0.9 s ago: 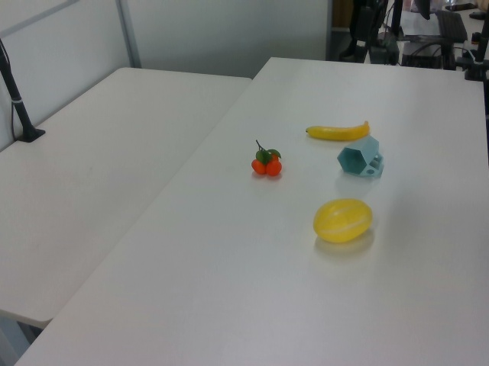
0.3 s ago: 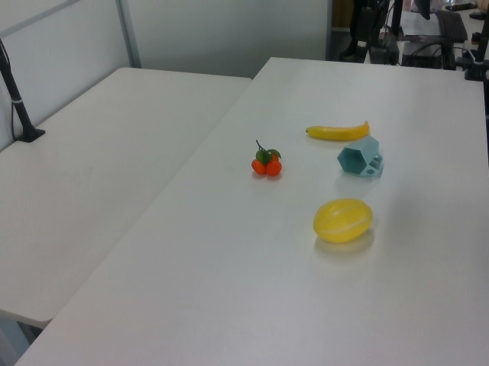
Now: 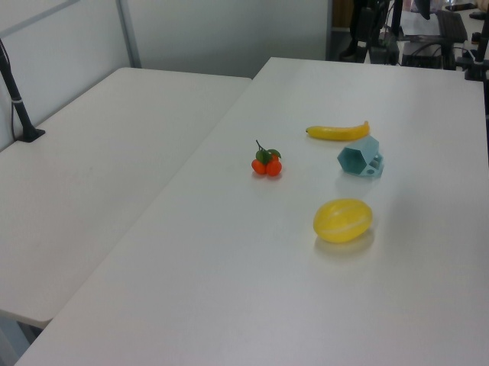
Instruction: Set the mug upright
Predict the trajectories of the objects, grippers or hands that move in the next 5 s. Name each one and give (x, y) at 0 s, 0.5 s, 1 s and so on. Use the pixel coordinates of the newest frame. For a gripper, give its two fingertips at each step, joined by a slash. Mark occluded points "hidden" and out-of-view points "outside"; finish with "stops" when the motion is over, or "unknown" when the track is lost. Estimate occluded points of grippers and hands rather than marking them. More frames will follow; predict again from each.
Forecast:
teal hexagonal mug: (361, 157) (361, 157) (361, 157) (361, 157) (361, 157) (361, 157) (361, 157) (361, 157) (359, 154) (356, 142) (345, 128)
gripper: (371, 46)/(360, 57) (372, 46)/(360, 57) (372, 43)/(362, 55) (371, 58)/(362, 76) (362, 107)/(351, 131) (358, 131)/(346, 159) (361, 137)/(347, 166) (367, 134)/(355, 157) (364, 138)/(361, 146) (361, 135)/(359, 138) (350, 117)/(349, 119)

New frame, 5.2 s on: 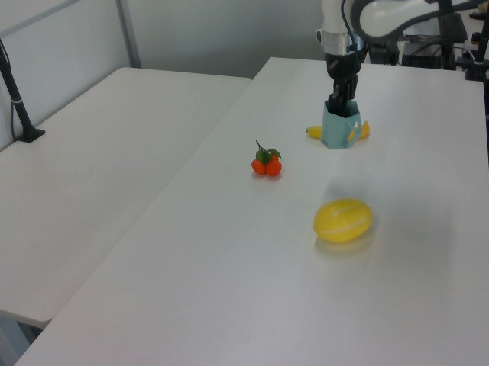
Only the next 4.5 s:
teal hexagonal mug: (341, 124) (344, 138) (348, 150) (345, 157) (340, 161) stops
gripper: (344, 120)/(343, 121) (341, 135)/(341, 136) (345, 149)/(345, 151) (338, 151)/(339, 152) (335, 153)/(338, 158) (327, 134)/(336, 149) (347, 80)/(349, 94) (381, 46)/(367, 59) (387, 41)/(373, 53) (377, 40)/(364, 50)

